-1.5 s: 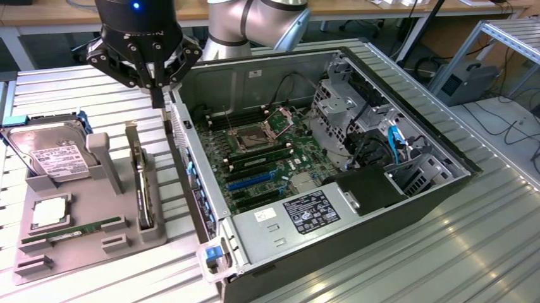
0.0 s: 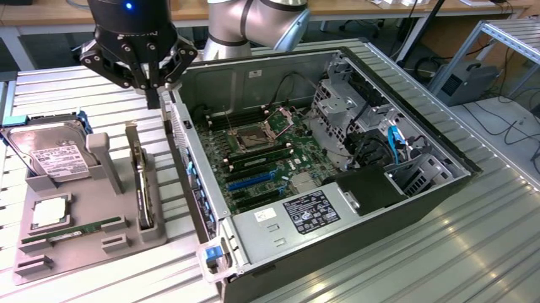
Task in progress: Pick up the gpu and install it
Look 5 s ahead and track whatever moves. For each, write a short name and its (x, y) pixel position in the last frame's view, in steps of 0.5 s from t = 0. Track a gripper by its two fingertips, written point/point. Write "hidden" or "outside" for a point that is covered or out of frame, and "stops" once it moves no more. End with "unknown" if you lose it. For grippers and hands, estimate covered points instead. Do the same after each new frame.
gripper: (155, 104)/(154, 105) (154, 105)/(153, 105) (152, 105)/(152, 105) (151, 105)/(150, 105) (149, 105)/(149, 106) (148, 106)/(147, 106) (146, 106)/(146, 106) (145, 106)/(144, 106) (143, 106)/(143, 107) (141, 107)/(141, 107) (138, 107)/(138, 107)

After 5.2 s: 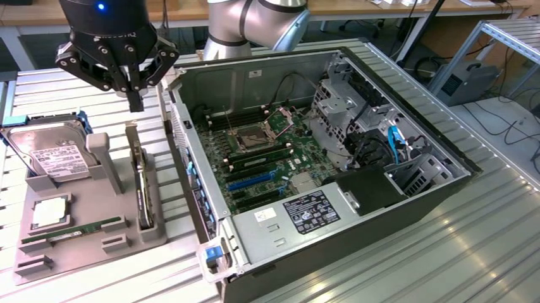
gripper: (137, 107)/(137, 107) (133, 108)/(133, 108) (130, 109)/(130, 109) (127, 109)/(127, 109) (124, 110)/(124, 110) (124, 110)/(123, 110) (124, 112)/(124, 112) (125, 114)/(124, 114) stops

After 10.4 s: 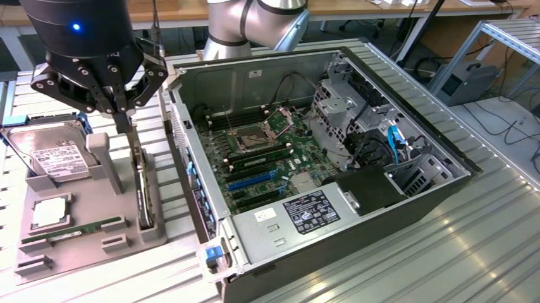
gripper: (126, 128)/(125, 128) (126, 129)/(125, 129) (126, 130)/(125, 130) (126, 131)/(126, 131) (126, 132)/(126, 132) (126, 134)/(126, 134) (126, 135)/(126, 135) stops

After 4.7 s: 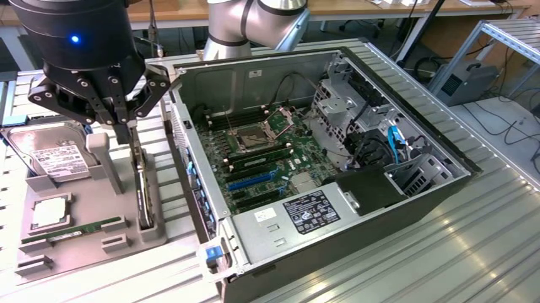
gripper: (127, 138)/(126, 138) (127, 139)/(126, 139) (127, 140)/(126, 140) (127, 142)/(127, 142) (128, 146)/(127, 146) (128, 146)/(127, 146) (128, 146)/(127, 146) (131, 145)/(124, 147) (139, 144)/(116, 148) stops

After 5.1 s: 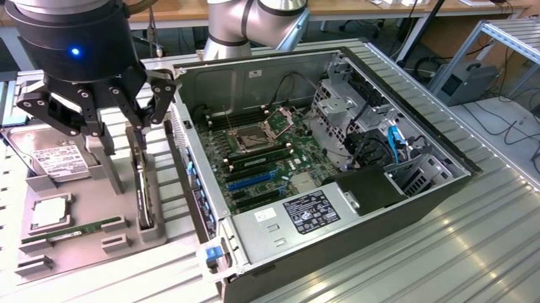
gripper: (142, 144)/(113, 149) (142, 146)/(113, 151) (142, 147)/(113, 152) (141, 149)/(113, 154) (141, 150)/(112, 155) (140, 151)/(112, 156) (140, 153)/(112, 158) stops

